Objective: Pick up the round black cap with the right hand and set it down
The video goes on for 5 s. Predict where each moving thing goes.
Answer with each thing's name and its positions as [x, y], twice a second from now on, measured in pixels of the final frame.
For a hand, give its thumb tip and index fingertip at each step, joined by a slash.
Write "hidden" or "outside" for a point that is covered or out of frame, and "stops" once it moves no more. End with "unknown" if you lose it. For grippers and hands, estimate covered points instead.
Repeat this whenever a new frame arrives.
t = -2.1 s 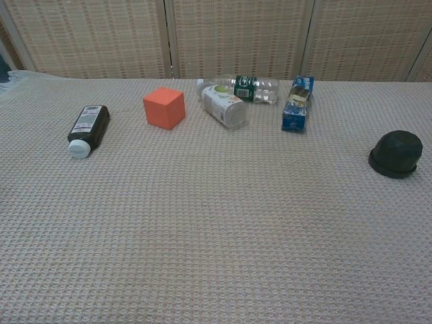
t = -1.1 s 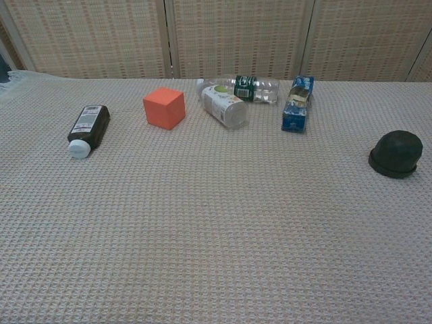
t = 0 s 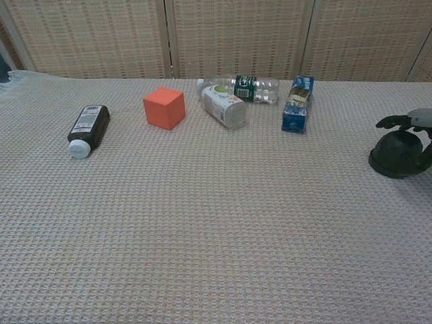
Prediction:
round black cap: [397, 153] [396, 152] [393, 151] [393, 151] [395, 152] [393, 152] [382, 141] [371, 122] [394, 110] [402, 108] [382, 93]
shallow round black base: [392, 162] [392, 161] [391, 160] [390, 161] [391, 162] [390, 162] [378, 150] [367, 130] [387, 118] [395, 117] [367, 103]
right robot hand: [408, 171]/[377, 126] [405, 169]/[372, 129] [399, 164]/[366, 129] [398, 164]/[363, 128] [403, 163]/[369, 125] [398, 164]/[367, 134] [387, 156]/[357, 136] [378, 142]/[345, 112] [396, 133]/[365, 98] [401, 130]/[373, 96] [366, 118]/[345, 79]

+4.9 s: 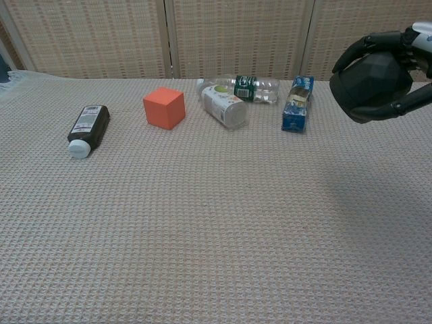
round black cap: [373, 86] [419, 121] [407, 103] [431, 85] [399, 105] [428, 89] [414, 133] [412, 151] [408, 158] [412, 169] [415, 174]
shallow round black base: [356, 97] [413, 129] [400, 112] [429, 92] [389, 115] [427, 95] [408, 142] [409, 159] [406, 166] [410, 178] [412, 182]
right robot hand: [352, 112]/[333, 72] [423, 142]/[392, 111] [402, 122]/[381, 90] [417, 109]/[413, 68] [386, 124]/[369, 92] [425, 112]/[416, 72] [415, 153]/[388, 122] [416, 169]/[389, 140] [413, 176]/[385, 148] [417, 187]/[388, 161] [424, 192]/[382, 150]

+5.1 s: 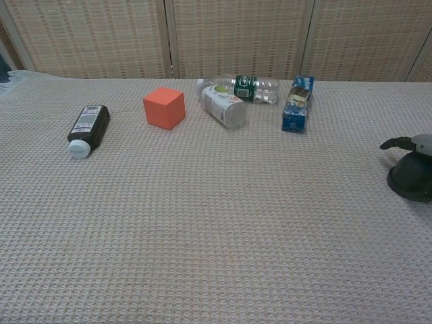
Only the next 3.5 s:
round black cap: [415, 176] [415, 173] [415, 175] [414, 169] [407, 168] [389, 184] [372, 190] [369, 196]
right robot hand: [425, 193]/[381, 147] [431, 179]/[387, 130] [431, 181]/[393, 144] [431, 175]/[398, 152] [425, 172]/[390, 149] [406, 188]/[366, 158] [401, 187]/[353, 137] [415, 177]/[363, 115]

